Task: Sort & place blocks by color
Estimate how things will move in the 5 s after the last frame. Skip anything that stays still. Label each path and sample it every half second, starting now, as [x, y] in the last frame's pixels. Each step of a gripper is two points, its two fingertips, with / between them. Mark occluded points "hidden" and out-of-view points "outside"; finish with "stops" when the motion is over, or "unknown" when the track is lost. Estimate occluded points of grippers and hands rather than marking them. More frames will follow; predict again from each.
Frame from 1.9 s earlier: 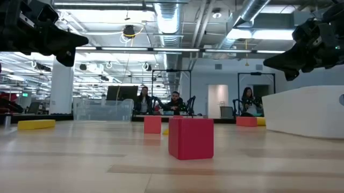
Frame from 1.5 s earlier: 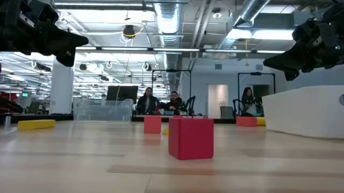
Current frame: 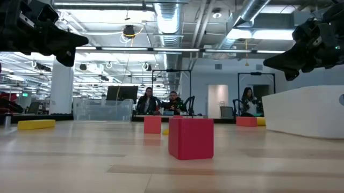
robot's left gripper: [87, 42]/[87, 42] [87, 42]/[87, 42] [87, 42]/[87, 42] [87, 42]/[87, 42] [87, 42]/[87, 42] [89, 43]/[89, 43] [93, 41]/[93, 41] [97, 34]/[97, 34] [124, 63]/[124, 63] [156, 52]/[156, 52] [156, 54]/[157, 51]

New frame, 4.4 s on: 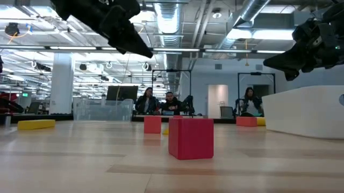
robot's left gripper: [153, 55]/[153, 55] [157, 52]/[158, 50] [147, 64]/[149, 63] [133, 67]/[136, 62] [78, 77]/[83, 75] [52, 90]/[61, 89] [44, 108]/[59, 112] [34, 114]/[56, 113] [46, 107]/[65, 104] [38, 112]/[61, 108] [15, 129]/[43, 130]

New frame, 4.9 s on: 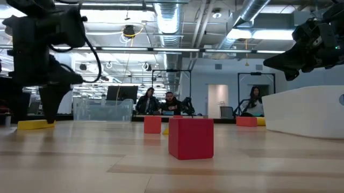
yellow rectangular block: [36, 124] [36, 124] [68, 104] [100, 83] [105, 97] [106, 109] [107, 118] stops
robot's left gripper: [21, 126]/[48, 125] [27, 127]/[45, 128] [66, 113]/[70, 113] [112, 62]/[115, 62] [106, 101]/[108, 101] [105, 107]/[108, 108] [111, 94]/[117, 93] [132, 39]/[137, 32] [134, 28]/[136, 18] [129, 1]/outside [128, 11]/[129, 1]
robot's right gripper: [264, 64]/[263, 65] [264, 64]/[263, 66] [264, 64]/[263, 66] [264, 64]/[263, 66] [264, 64]/[263, 65] [264, 64]/[263, 66] [264, 64]/[263, 66] [264, 64]/[263, 65] [264, 60]/[263, 61] [265, 29]/[264, 30] [266, 18]/[265, 19]

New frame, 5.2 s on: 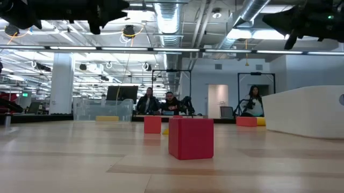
red rectangular block: [247, 122] [247, 122] [247, 122] [247, 122] [247, 122] [245, 121] [246, 99] [272, 79] hidden hidden hidden
robot's left gripper: [127, 15]/[130, 7] [130, 32]/[135, 26] [132, 31]/[136, 26] [133, 28]/[136, 21] stops
robot's right gripper: [262, 19]/[261, 21] [248, 41]/[248, 43] [234, 55]/[237, 57] [236, 95]/[244, 97] [237, 112]/[245, 113] [242, 125]/[251, 125] [240, 105]/[244, 105] [266, 63]/[268, 68] [306, 106]/[309, 108] [312, 117]/[317, 119] [307, 96]/[314, 102]

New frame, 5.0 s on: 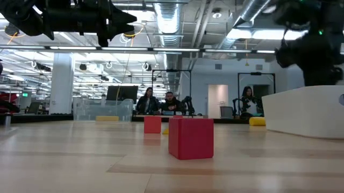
robot's left gripper: [134, 27]/[137, 19] [135, 27]/[137, 19] [136, 26]/[137, 18] [136, 28]/[137, 20] [136, 28]/[138, 21] [136, 29]/[138, 22] [136, 29]/[138, 22] [138, 56]/[141, 50] [158, 89]/[165, 88] [167, 117]/[175, 118] [177, 121]/[184, 120]
robot's right gripper: [307, 96]/[314, 102] [239, 49]/[243, 56] [207, 77]/[211, 82] [188, 100]/[193, 102] [182, 117]/[186, 118] [185, 121]/[189, 122] [186, 118]/[190, 119] [186, 92]/[190, 95] [198, 66]/[201, 73] [212, 65]/[212, 71] [216, 61]/[216, 67]

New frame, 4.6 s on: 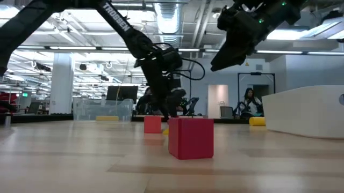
robot's left gripper: [169, 117]/[176, 118] [181, 120]/[187, 119] [178, 57]/[183, 55] [147, 27]/[149, 17] [146, 27]/[147, 16] [147, 16]/[147, 4] [146, 7]/outside [122, 2]/outside stops
robot's right gripper: [213, 63]/[213, 69] [216, 61]/[216, 67] [209, 65]/[211, 71] [189, 97]/[196, 102] [173, 118]/[183, 121] [181, 111]/[192, 113] [180, 114]/[192, 115] [179, 119]/[192, 122] [175, 117]/[187, 121] [177, 118]/[187, 121] [171, 116]/[186, 120]

